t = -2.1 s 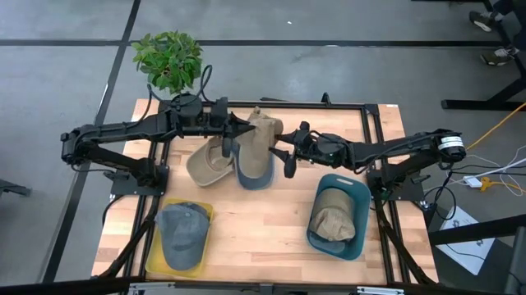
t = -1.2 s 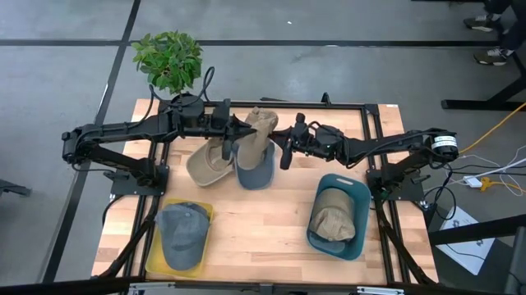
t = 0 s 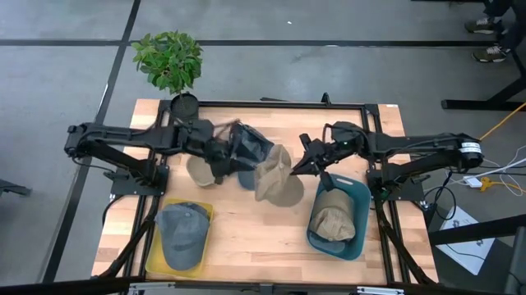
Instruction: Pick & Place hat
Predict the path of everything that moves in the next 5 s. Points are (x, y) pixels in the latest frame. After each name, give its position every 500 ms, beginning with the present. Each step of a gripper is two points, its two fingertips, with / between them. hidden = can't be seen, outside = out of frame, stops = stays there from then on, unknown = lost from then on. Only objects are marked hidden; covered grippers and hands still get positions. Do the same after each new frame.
tan baseball cap: (278, 178) (276, 183) (278, 185) (280, 187) (281, 192) (282, 192) (284, 192) (284, 191) (281, 189) (276, 179) (271, 170)
robot's left gripper: (258, 161)/(254, 169) (273, 171)/(269, 177) (275, 178)/(271, 181) (281, 182)/(279, 183) (278, 170)/(278, 170) (279, 169)/(276, 172) (281, 178)/(276, 181) (281, 177)/(275, 182) (287, 180)/(282, 185) (288, 174)/(288, 174) (273, 153)/(273, 153)
robot's right gripper: (290, 174)/(290, 174) (285, 177)/(285, 177) (286, 179)/(286, 179) (286, 179)/(286, 179) (289, 182)/(288, 182) (289, 183)/(289, 183) (290, 184)/(290, 184) (290, 185)/(290, 185) (289, 184)/(289, 184) (288, 182)/(288, 181) (286, 175)/(284, 164)

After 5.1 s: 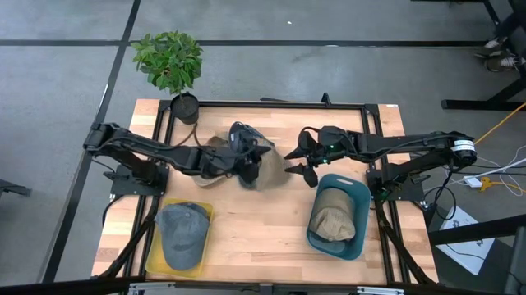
tan baseball cap: (270, 168) (275, 147) (255, 138) (262, 140) (266, 143) (270, 145) (291, 151) (320, 171) (333, 186) stops
robot's left gripper: (271, 149)/(271, 150) (265, 125)/(265, 125) (260, 120)/(260, 121) (266, 127)/(266, 127) (266, 127)/(266, 128) (269, 133)/(269, 137) (263, 153)/(262, 163) (250, 160)/(249, 170) (248, 159)/(247, 168) (248, 157)/(247, 166) (247, 154)/(247, 163)
robot's right gripper: (285, 172)/(284, 160) (287, 169)/(287, 158) (269, 150)/(272, 137) (264, 142)/(270, 131) (268, 134)/(272, 128) (276, 135)/(276, 135) (299, 142)/(299, 142) (329, 161)/(329, 160) (341, 177)/(341, 177) (350, 180)/(350, 179) (341, 180)/(341, 179)

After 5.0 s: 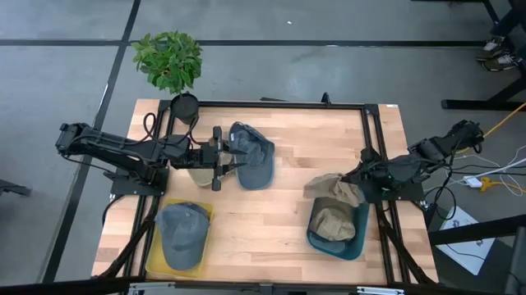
tan baseball cap: (333, 188) (334, 196) (338, 204) (334, 209) (331, 213) (331, 215) (331, 215) (333, 216) (336, 215) stops
robot's right gripper: (341, 180)/(341, 179) (345, 190)/(345, 190) (347, 202)/(346, 202) (342, 218)/(342, 216) (339, 227)/(339, 221) (331, 220)/(330, 206) (306, 199)/(307, 190) (305, 217)/(306, 210) (329, 226)/(332, 220) (322, 218)/(323, 210) (300, 198)/(301, 190)

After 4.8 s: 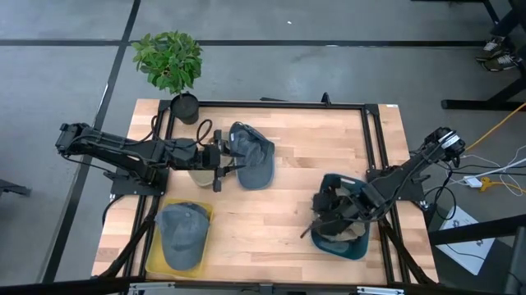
blue-gray baseball cap: (252, 157) (252, 157) (252, 157) (252, 157) (252, 157) (252, 157) (252, 157) (254, 155) (257, 150) (274, 154) (285, 177)
robot's left gripper: (246, 157)/(246, 165) (245, 156)/(246, 164) (246, 158)/(246, 166) (249, 157)/(250, 164) (248, 156)/(248, 163) (248, 156)/(248, 163) (248, 156)/(248, 163) (248, 156)/(248, 164) (240, 157)/(241, 164) (232, 154)/(233, 162) (248, 166)/(247, 172)
robot's right gripper: (312, 209)/(313, 201) (286, 174)/(289, 167) (279, 145)/(283, 139) (265, 145)/(268, 138) (264, 142)/(270, 132) (264, 143)/(270, 133) (258, 140)/(263, 130) (260, 133)/(261, 132) (265, 124)/(265, 123) (281, 130)/(281, 130) (290, 147)/(290, 147)

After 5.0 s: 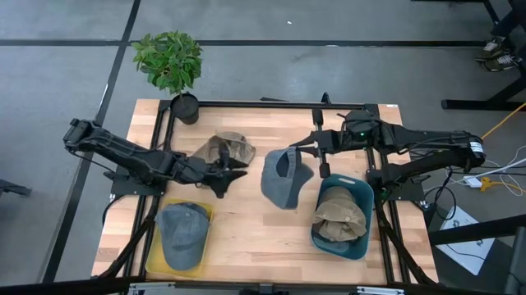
blue-gray baseball cap: (285, 177) (284, 170) (283, 180) (280, 176) (277, 176) (282, 188) (281, 184) (282, 176) (284, 167) (281, 164) (281, 170)
robot's left gripper: (248, 166)/(247, 172) (262, 171)/(260, 177) (265, 175)/(263, 182) (268, 175)/(266, 183) (267, 171)/(264, 178) (260, 167)/(256, 174) (264, 171)/(261, 177) (265, 166)/(265, 170) (266, 176)/(266, 180) (266, 168)/(265, 171) (265, 167)/(264, 171)
robot's right gripper: (290, 147)/(290, 147) (290, 153)/(290, 152) (288, 158)/(287, 157) (286, 158)/(286, 157) (286, 160)/(286, 159) (287, 162)/(287, 161) (288, 160)/(287, 159) (287, 150)/(287, 149) (288, 142)/(288, 141) stops

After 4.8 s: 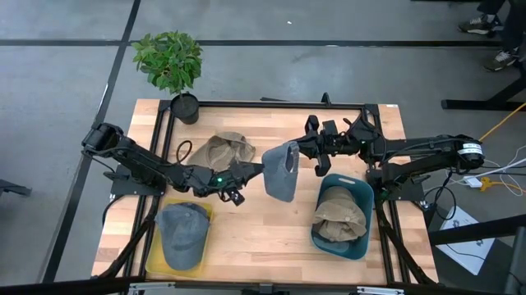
blue-gray baseball cap: (281, 171) (281, 168) (280, 166) (278, 164) (277, 162) (270, 161) (264, 160) (257, 159) (258, 165) (259, 170) (259, 174)
robot's left gripper: (265, 167)/(263, 170) (268, 168)/(267, 171) (272, 166)/(271, 171) (272, 165)/(272, 167) (268, 157)/(268, 158) (251, 155)/(251, 156) (243, 152)/(243, 153) (245, 149)/(246, 151) (245, 158)/(245, 159) (244, 175)/(243, 177) (251, 170)/(250, 172)
robot's right gripper: (288, 143)/(288, 143) (288, 144)/(288, 143) (288, 144)/(288, 143) (287, 143)/(287, 142) (285, 147)/(285, 141) (289, 140)/(292, 128) (266, 160)/(267, 149) (256, 158)/(258, 147) (258, 154)/(258, 154) (262, 155)/(262, 155) (264, 148)/(265, 145)

